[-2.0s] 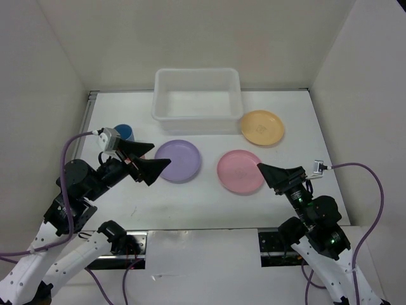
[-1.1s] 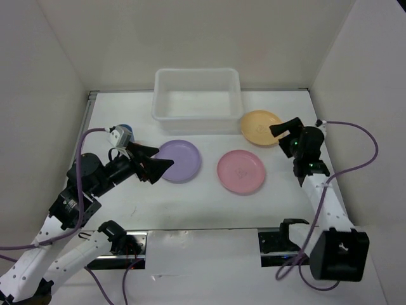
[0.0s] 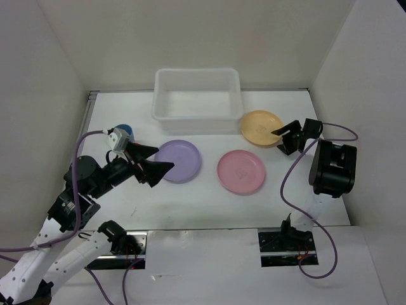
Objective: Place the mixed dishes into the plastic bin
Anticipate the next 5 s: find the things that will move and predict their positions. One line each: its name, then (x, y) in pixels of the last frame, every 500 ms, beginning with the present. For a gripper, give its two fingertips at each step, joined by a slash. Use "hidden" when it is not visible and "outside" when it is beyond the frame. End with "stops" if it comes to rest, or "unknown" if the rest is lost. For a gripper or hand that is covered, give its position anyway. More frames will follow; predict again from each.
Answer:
orange plate: (262, 128) (262, 127) (255, 94) (238, 63) (196, 88) (192, 99) (192, 102) stops
robot's left gripper: (159, 149)/(173, 162) (149, 148)/(165, 160) (149, 145)/(166, 155) (148, 147)/(165, 158) (143, 149)/(161, 159) (142, 151)/(160, 161) (141, 152)/(159, 162) (146, 149)/(163, 159) (153, 150)/(169, 161) (161, 154)/(177, 165) (165, 156)/(180, 166)
robot's right gripper: (272, 133)/(278, 145) (273, 138)/(274, 141) (284, 137)/(284, 137) (252, 77)/(252, 77) (213, 100)/(213, 100) (208, 106)/(208, 106) (206, 107)/(207, 108) (197, 97)/(211, 102) (211, 94)/(235, 99) (267, 156)/(282, 167) (259, 165)/(271, 173)

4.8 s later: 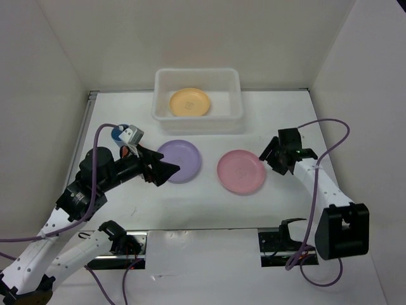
pink plate: (241, 172) (239, 171) (233, 170) (230, 165) (230, 157) (204, 107) (193, 90) (189, 96) (188, 104) stops
robot's left gripper: (164, 155)/(179, 166) (168, 156)/(182, 166) (168, 156)/(182, 167) (168, 156)/(182, 167) (168, 156)/(182, 167) (168, 155)/(182, 166) (167, 155)/(181, 164) (164, 156)/(178, 165) (165, 157)/(179, 165) (162, 157)/(176, 166) (157, 157)/(170, 167)
robot's right gripper: (261, 159)/(273, 168) (254, 167)/(267, 175) (251, 172)/(256, 175) (250, 172)/(250, 172) (252, 165)/(252, 165) (228, 117)/(228, 117) (212, 99)/(212, 99) (206, 101)/(206, 101) (204, 107)/(207, 109) (203, 81)/(215, 88) (207, 79)/(226, 84)

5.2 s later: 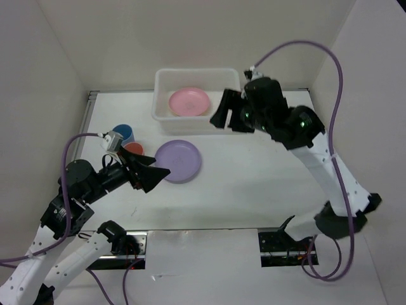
purple plate: (178, 161) (178, 161) (178, 161) (178, 161) (177, 160) (180, 158) (187, 114) (189, 88) (189, 96) (189, 101) (189, 101)
robot's left gripper: (156, 158)/(170, 169) (161, 157)/(175, 165) (161, 157)/(175, 165) (161, 157)/(175, 166) (160, 157)/(174, 165) (158, 158)/(172, 167) (148, 156)/(163, 164) (137, 150)/(154, 159) (137, 152)/(154, 160) (143, 156)/(160, 161) (150, 160)/(168, 161)
robot's right gripper: (213, 119)/(231, 122) (213, 167)/(224, 171) (198, 173)/(208, 179) (187, 169)/(193, 173) (192, 170)/(193, 171) (202, 174)/(202, 174) (206, 118)/(206, 118) (204, 96)/(204, 96) (206, 104)/(206, 104) (199, 102)/(212, 108) (204, 51)/(224, 58)

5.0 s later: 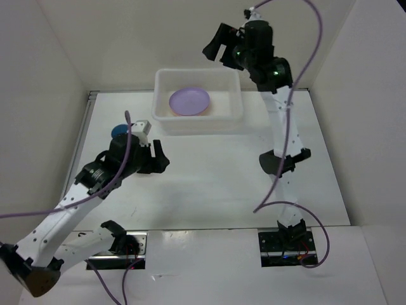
salmon-red cup: hidden (135, 158) (135, 158) (135, 158) (135, 158) (135, 157) (153, 130) (189, 77) (202, 100) (209, 103) (211, 109)
robot's left gripper: (150, 160)/(168, 161) (119, 139)/(141, 136) (113, 135)/(133, 132) (135, 141)/(156, 142) (137, 147)/(154, 147) (140, 152)/(149, 152) (155, 150)/(155, 150) (194, 76)/(194, 76) (209, 93)/(209, 93) (216, 103)/(216, 103) (214, 104)/(220, 106)
robot's right gripper: (204, 51)/(224, 58) (172, 90)/(191, 91) (219, 141)/(239, 141) (234, 165)/(250, 167) (234, 164)/(250, 167) (235, 163)/(251, 167) (242, 159)/(257, 163) (259, 156)/(274, 165) stops

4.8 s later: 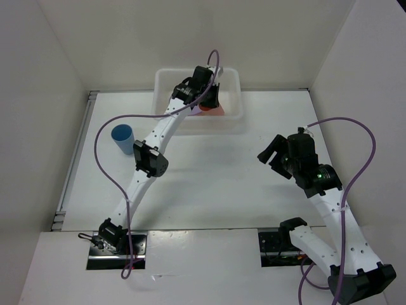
salmon-red cup: (211, 107) (210, 111) (214, 114) (221, 117) stops
blue cup: (124, 139) (124, 139) (124, 139) (124, 139) (124, 139) (124, 139) (124, 139) (127, 125) (162, 88) (188, 92) (193, 100)
robot's left gripper: (217, 105)/(217, 105) (214, 103)/(223, 105) (220, 100)/(229, 102) (193, 79)/(206, 81) (114, 99)/(134, 98) (95, 138)/(108, 133) (104, 135)/(114, 131) (112, 139)/(112, 139) (153, 78)/(153, 78) (184, 93)/(184, 93) (183, 101)/(184, 101)

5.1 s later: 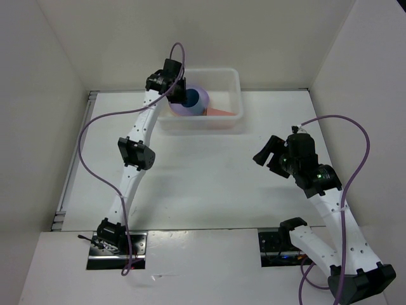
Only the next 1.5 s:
blue cup: (193, 102) (187, 111) (177, 115) (174, 116)
robot's left gripper: (181, 103)/(185, 102) (169, 82)/(183, 81) (134, 49)/(160, 47) (109, 125)/(134, 123)
robot's right gripper: (255, 157)/(270, 165) (254, 157)/(271, 166) (254, 157)/(272, 166) (242, 157)/(259, 163)

